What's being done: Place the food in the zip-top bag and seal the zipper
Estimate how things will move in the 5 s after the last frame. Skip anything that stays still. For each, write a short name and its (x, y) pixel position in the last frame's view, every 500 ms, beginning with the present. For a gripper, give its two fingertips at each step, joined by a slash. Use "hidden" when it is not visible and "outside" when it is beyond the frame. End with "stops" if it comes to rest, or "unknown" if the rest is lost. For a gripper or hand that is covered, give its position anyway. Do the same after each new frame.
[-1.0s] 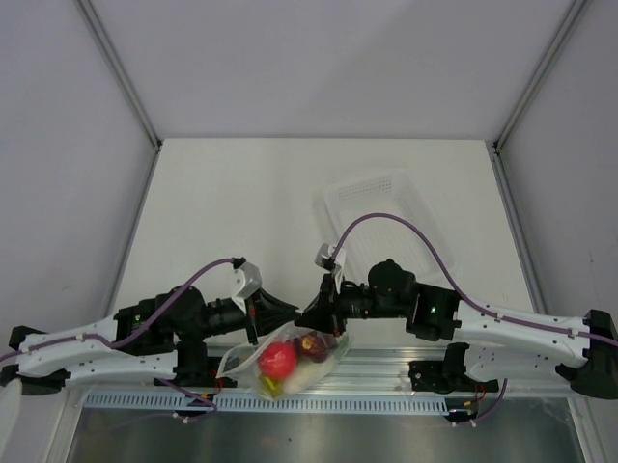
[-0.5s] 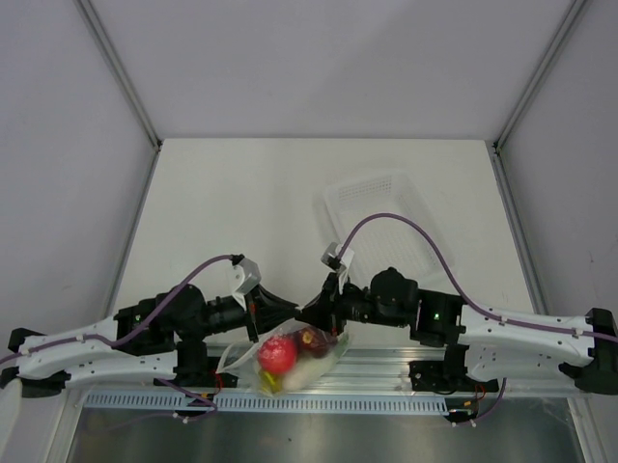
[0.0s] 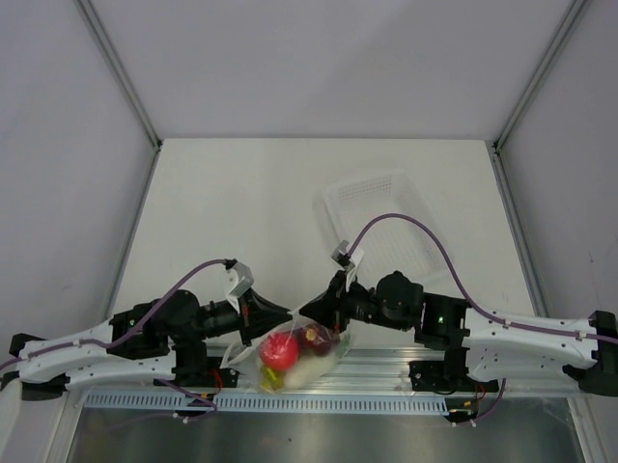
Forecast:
clear zip-top bag filled with toy food: (290, 354) (295, 351) (295, 353) (295, 354) (295, 354) (294, 355) (293, 351) (290, 342) (283, 336) (275, 336) (272, 339)
robot's left gripper: (292, 314)/(292, 314) (284, 321)/(284, 321) (283, 323)/(283, 323) (284, 324)/(284, 324) (283, 324)/(283, 324) (283, 324)/(283, 324) (280, 321)/(280, 321) (272, 320)/(272, 320) (263, 320)/(263, 320) (254, 321)/(254, 321) (254, 322)/(254, 322)
robot's right gripper: (300, 308)/(300, 308) (303, 307)/(303, 307) (297, 325)/(302, 311) (298, 316)/(302, 295) (296, 320)/(296, 310) (289, 326)/(289, 325) (287, 316)/(287, 316) (295, 299)/(295, 299) (300, 293)/(300, 293) (292, 319)/(297, 302) (267, 321)/(267, 303)

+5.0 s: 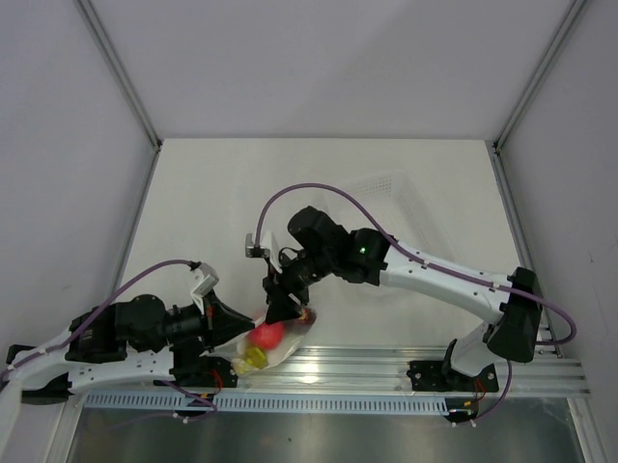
clear zip-top bag filled with toy food: (271, 340) (271, 339) (271, 334) (280, 322) (279, 318) (275, 314) (270, 274) (264, 241) stops
robot's left gripper: (254, 322)/(254, 322) (254, 322)/(254, 322) (251, 321)/(251, 321) (234, 317)/(234, 317) (223, 313)/(223, 313) (208, 300)/(225, 315) (213, 290)/(237, 306) (227, 283)/(251, 302) (234, 281)/(259, 300) (233, 281)/(258, 299) (256, 287)/(282, 304)
robot's right gripper: (266, 322)/(267, 304) (264, 325)/(264, 318) (267, 316)/(267, 316) (287, 297)/(287, 297) (285, 293)/(285, 293) (281, 290)/(281, 290) (263, 238)/(263, 238) (265, 207)/(265, 207) (270, 208)/(273, 207) (264, 189)/(284, 181) (309, 188)/(339, 179)

